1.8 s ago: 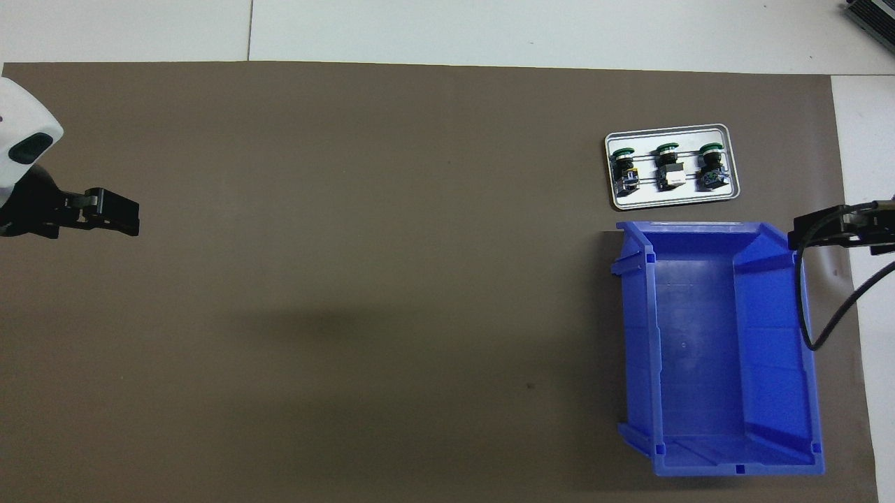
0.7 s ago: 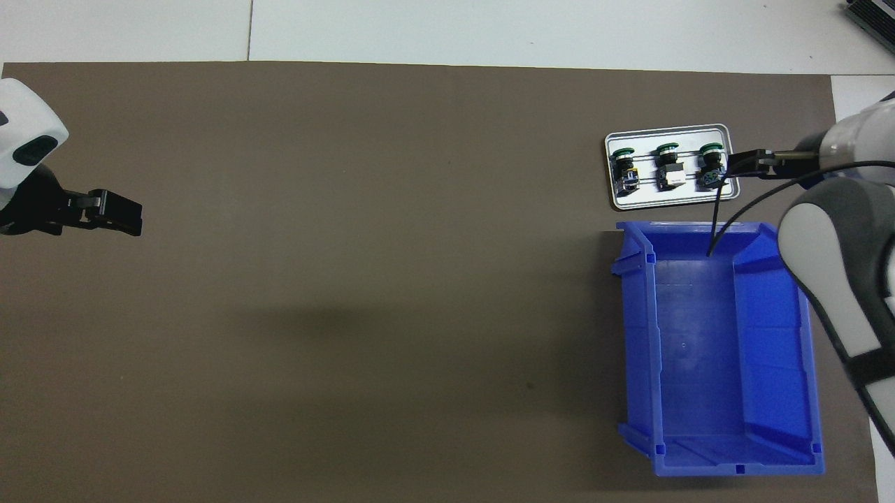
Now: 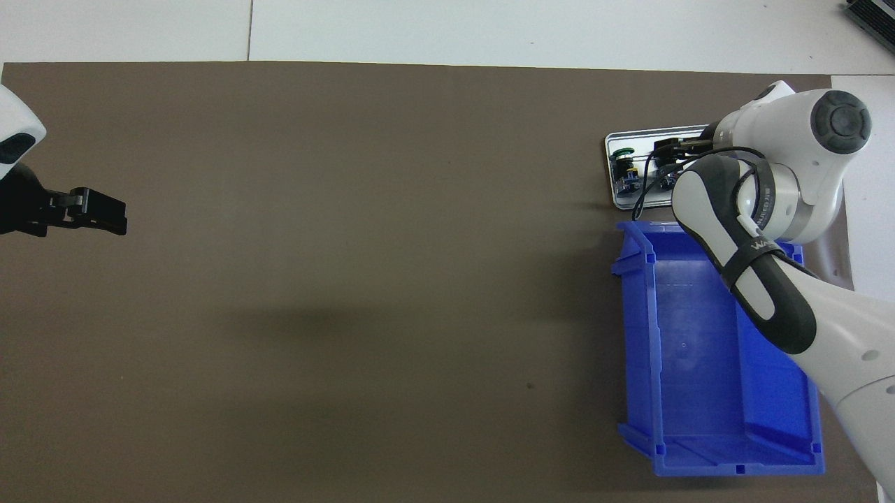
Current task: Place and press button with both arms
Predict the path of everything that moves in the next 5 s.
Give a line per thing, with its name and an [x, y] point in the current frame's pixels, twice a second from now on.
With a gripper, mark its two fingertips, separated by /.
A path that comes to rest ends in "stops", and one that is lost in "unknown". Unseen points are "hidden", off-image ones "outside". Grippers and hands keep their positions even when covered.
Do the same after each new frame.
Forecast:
green-capped push button: [670, 166] [670, 166] [670, 166] [620, 165] [557, 164] [503, 163] hidden hidden [351, 283] [350, 289] hidden
robot's left gripper: [117, 225]/[41, 227] [117, 225]/[41, 227] [117, 225]/[41, 227] [117, 225]/[41, 227] [117, 225]/[41, 227] [117, 225]/[41, 227] [117, 225]/[41, 227] [117, 225]/[41, 227] [120, 225]/[44, 226] [128, 220]/[52, 220] [197, 216]/[132, 196]
robot's right gripper: [708, 151]/[661, 151] [691, 152]/[652, 155] [677, 155]/[660, 156] [700, 133]/[683, 131] [685, 120]/[670, 106] [496, 179]/[490, 159] [409, 248]/[405, 231] [374, 269]/[371, 252] [365, 293]/[361, 277] [366, 302]/[359, 271] [382, 268]/[366, 214]

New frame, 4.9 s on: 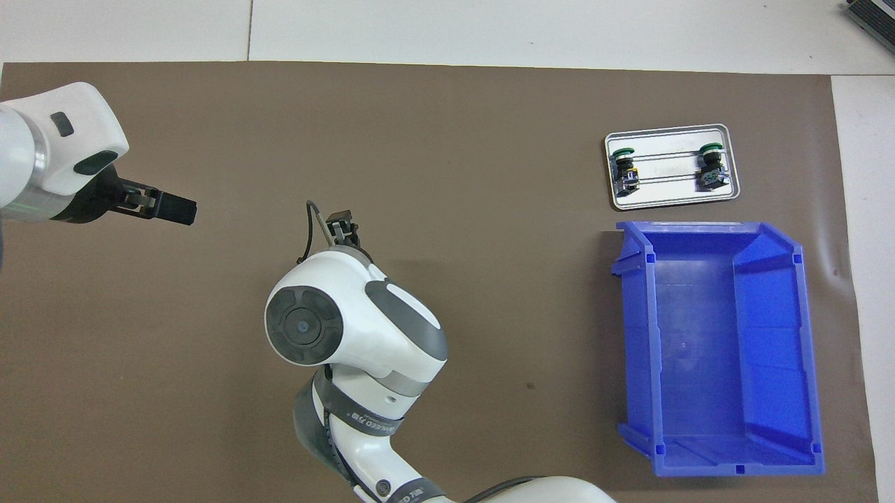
robot's left gripper: [189, 212]/[121, 196] [221, 242]/[172, 198] [273, 272]/[246, 216] [316, 284]/[296, 232] [334, 284]/[317, 238] [352, 292]/[338, 250] [367, 306]/[354, 266] [367, 315]/[355, 276] [373, 313]/[361, 275] stops
robot's right gripper: [371, 279]/[356, 227] [512, 220]/[477, 167] [729, 198]/[667, 164] [879, 226]/[804, 208] outside/[861, 216] outside/[819, 235] outside/[827, 243] stops

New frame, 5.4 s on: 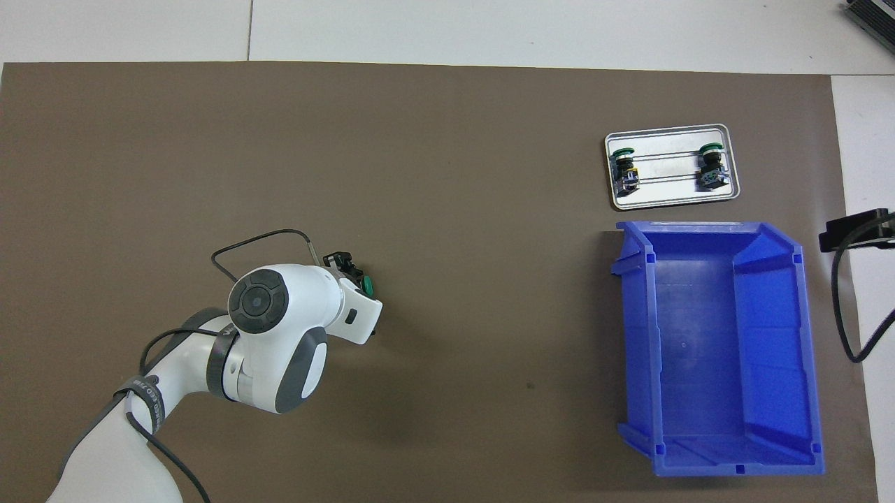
green-capped push button: [350, 289] [350, 289] [350, 289] [348, 288] [327, 265] [306, 243] [278, 223] [242, 214] [240, 225] [267, 252] [305, 261]
robot's left gripper: [372, 311]/[359, 272] [369, 310]/[357, 274] [367, 303]/[359, 279] [365, 298]/[359, 281] [349, 277]/[342, 260] [334, 254]/[326, 236] [290, 230]/[283, 212] [242, 223]/[237, 206] [245, 235]/[241, 218] [275, 269]/[271, 251] [321, 267]/[316, 250]

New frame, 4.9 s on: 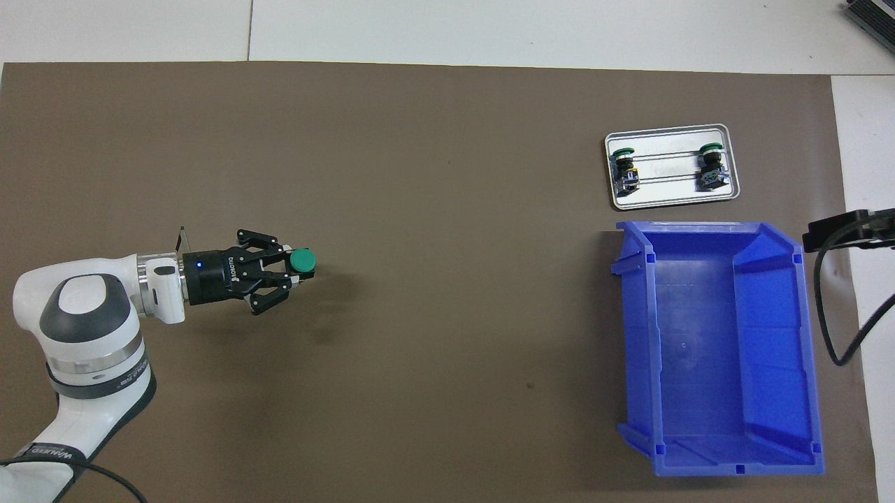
green-capped push button: [301, 261] [329, 259] [357, 260] [362, 267] [359, 267] [359, 277] [358, 287] [359, 298] [359, 305] stops
robot's left gripper: [312, 268]/[307, 251] [340, 263]/[335, 246] [368, 265]/[362, 247] [374, 271]/[368, 253] [371, 272]/[365, 254] [368, 290]/[363, 271] [369, 293]/[365, 273] [370, 303]/[366, 284] [373, 309]/[368, 290] [371, 312]/[367, 291] [368, 325]/[359, 281]

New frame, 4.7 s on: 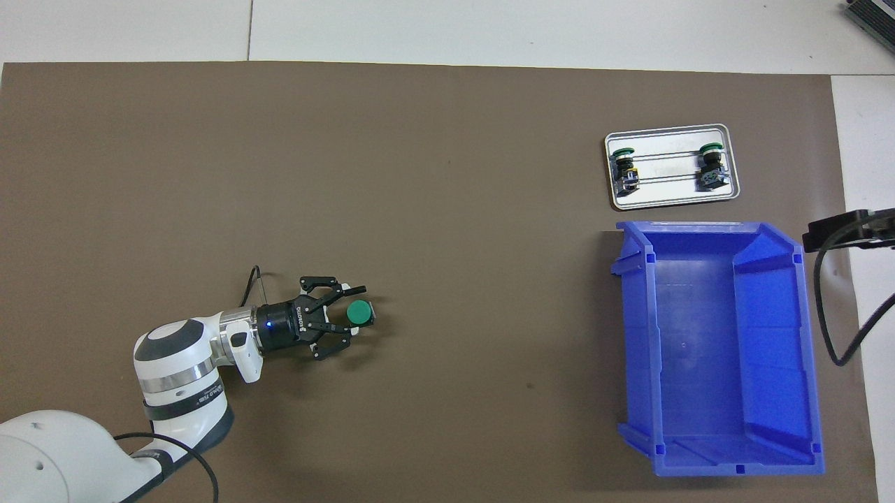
robot's left gripper: [371, 317]/[364, 286] [367, 327]/[357, 279] [367, 330]/[356, 282] [364, 329]/[353, 281] [345, 327]/[333, 280] [313, 291]/[302, 248] [297, 260]/[290, 224] [348, 251]/[325, 228] [371, 267]/[348, 256] [354, 288]/[353, 287] [356, 306]/[356, 306]

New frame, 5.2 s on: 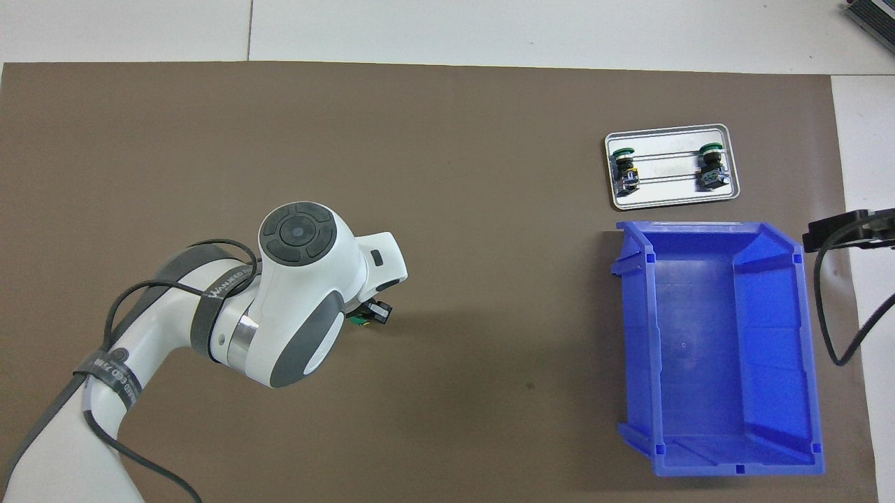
robot's left gripper: [359, 308]/[359, 308] [360, 311]/[359, 310] [359, 311]/[359, 311] [357, 288]/[357, 288] [280, 207]/[273, 205] [188, 188]/[152, 184] [136, 194]/[94, 188] [148, 190]/[74, 179] [149, 188]/[75, 177] [147, 183]/[74, 172] [135, 190]/[61, 181]

